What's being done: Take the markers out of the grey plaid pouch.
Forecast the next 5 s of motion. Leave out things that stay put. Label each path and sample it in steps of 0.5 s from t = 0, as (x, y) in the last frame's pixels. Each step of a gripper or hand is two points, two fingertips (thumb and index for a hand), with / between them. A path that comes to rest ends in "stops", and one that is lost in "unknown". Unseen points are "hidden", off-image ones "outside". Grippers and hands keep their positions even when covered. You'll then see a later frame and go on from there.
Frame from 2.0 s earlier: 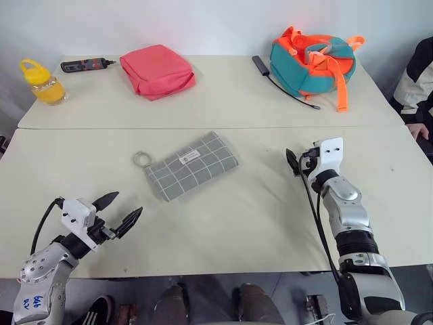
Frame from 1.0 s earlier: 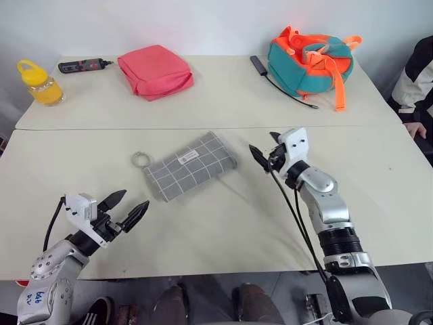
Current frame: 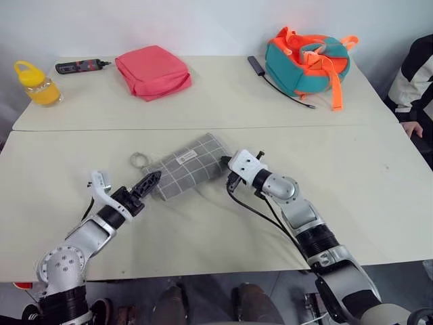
grey plaid pouch: (188, 167) (188, 166) (185, 163) (162, 129) (196, 138) (199, 158) (199, 161) (196, 161) (192, 162) (192, 165) (192, 167)
left gripper: (152, 181)/(161, 171) (155, 180)/(167, 166) (155, 174)/(157, 171) (131, 134)/(135, 133) (169, 150)/(171, 155) (191, 174)/(191, 178) (194, 182)/(193, 186) (191, 184)/(190, 188) (188, 186)/(186, 190) (188, 189)/(186, 193) (186, 191)/(184, 196)
right gripper: (221, 159)/(223, 156) (220, 160)/(222, 157) (220, 160)/(222, 158) (231, 135)/(240, 126) (212, 146)/(227, 117) (202, 186)/(212, 155) (196, 178)/(211, 156) (213, 171)/(225, 157) (218, 182)/(224, 160) (210, 192)/(211, 174) (216, 181)/(216, 178)

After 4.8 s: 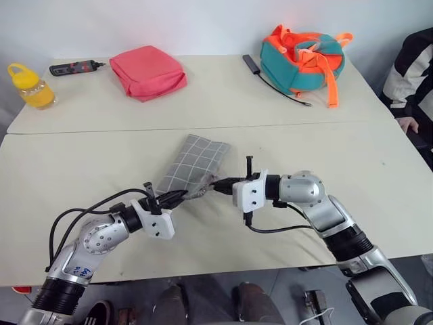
grey plaid pouch: (193, 167) (190, 168) (191, 168) (195, 165) (202, 163) (213, 169) (220, 174) (218, 173) (215, 171) (215, 170) (222, 171)
left gripper: (188, 191)/(186, 196) (183, 191)/(181, 197) (169, 185)/(170, 190) (165, 180)/(169, 184) (170, 181)/(176, 183) (180, 187)/(185, 189) (189, 193)/(195, 196) (192, 195)/(197, 198) (195, 197)/(199, 201) (191, 196)/(196, 199) (196, 195)/(201, 198)
right gripper: (210, 186)/(210, 183) (224, 174)/(224, 171) (247, 160)/(247, 157) (250, 157)/(252, 147) (248, 141)/(255, 125) (238, 155)/(241, 137) (224, 170)/(227, 152) (216, 174)/(219, 158) (209, 178)/(211, 165) (215, 169)/(216, 162) (222, 168)/(222, 164)
human hand: (417, 132)/(405, 134) (413, 130)/(401, 132) (410, 127)/(397, 130) (410, 128)/(397, 130) (409, 127)/(397, 129) (410, 128)/(397, 130) (408, 126)/(395, 128) stops

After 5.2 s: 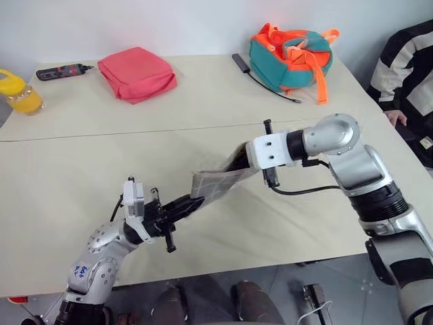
grey plaid pouch: (227, 173) (230, 197) (230, 194) (229, 191) (225, 188) (224, 182) (229, 182) (238, 194) (247, 204) (242, 209) (237, 201)
left gripper: (200, 196)/(205, 198) (197, 204)/(202, 205) (196, 205)/(201, 206) (196, 206)/(201, 207) (194, 204)/(198, 206) (189, 202)/(194, 203) (198, 202)/(202, 203) (202, 205)/(207, 207) (208, 209)/(212, 211) (208, 219)/(213, 221) (204, 212)/(209, 214)
right gripper: (225, 170)/(224, 167) (221, 196)/(221, 192) (216, 198)/(215, 191) (212, 198)/(211, 191) (217, 192)/(216, 186) (231, 171)/(231, 165) (223, 185)/(223, 177) (226, 196)/(225, 188) (229, 206)/(228, 197) (223, 213)/(222, 208) (229, 203)/(228, 196)

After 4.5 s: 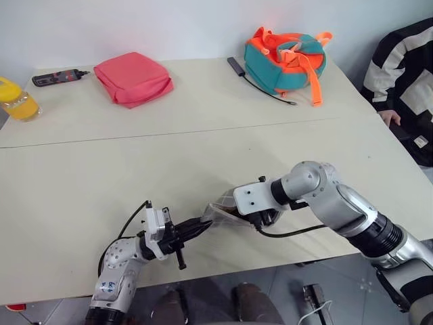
grey plaid pouch: (242, 209) (237, 201) (232, 194) (227, 187) (232, 188) (222, 186) (217, 186) (225, 191) (233, 194) (233, 188) (230, 179)
green highlighter: hidden hidden hidden (250, 180) (219, 134) (260, 153) (282, 167) (281, 169) hidden hidden hidden
left gripper: (208, 219)/(213, 221) (204, 212)/(209, 214) (200, 206)/(205, 207) (193, 198)/(198, 199) (190, 191)/(196, 192) (182, 191)/(187, 191) (178, 191)/(184, 192) (186, 197)/(192, 198) (193, 198)/(199, 200) (195, 191)/(201, 193) (198, 188)/(203, 189)
right gripper: (223, 213)/(222, 208) (229, 203)/(228, 196) (234, 192)/(234, 185) (237, 183)/(237, 174) (207, 137)/(212, 124) (249, 155)/(253, 145) (269, 156)/(275, 141) (248, 142)/(255, 127) (229, 186)/(230, 181) (225, 189)/(224, 184) (220, 178)/(219, 173)
human hand: (399, 125)/(388, 127) (402, 126)/(391, 128) (405, 127)/(393, 130) (408, 128)/(396, 130) (411, 130)/(398, 132) (408, 126)/(395, 128) (407, 124)/(394, 126) outside (411, 127)/(398, 129) stops

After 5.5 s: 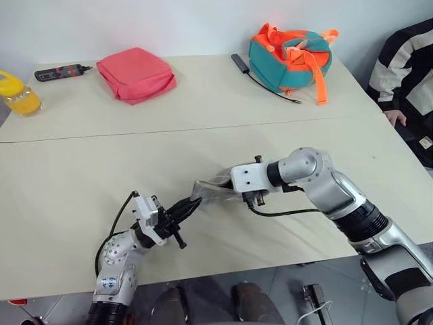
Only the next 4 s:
grey plaid pouch: (229, 186) (221, 178) (217, 179) (219, 181) (221, 182) (206, 168) (140, 129) (141, 156) (141, 158)
green highlighter: hidden hidden hidden hidden hidden (284, 171) (281, 170) (274, 169) hidden
black marker with red cap: hidden hidden hidden hidden (221, 168) (212, 125) (243, 136) (250, 180) (247, 183)
left gripper: (198, 197)/(202, 198) (192, 189)/(196, 189) (191, 192)/(196, 192) (191, 193)/(196, 193) (187, 189)/(191, 189) (169, 176)/(174, 176) (117, 146)/(122, 146) (140, 180)/(146, 188) (145, 187)/(163, 211)
right gripper: (214, 190)/(214, 184) (206, 185)/(205, 179) (201, 188)/(200, 181) (204, 185)/(203, 182) (212, 168)/(213, 163) (212, 132)/(215, 121) (241, 141)/(244, 133) (247, 184)/(250, 173) (238, 191)/(244, 165)

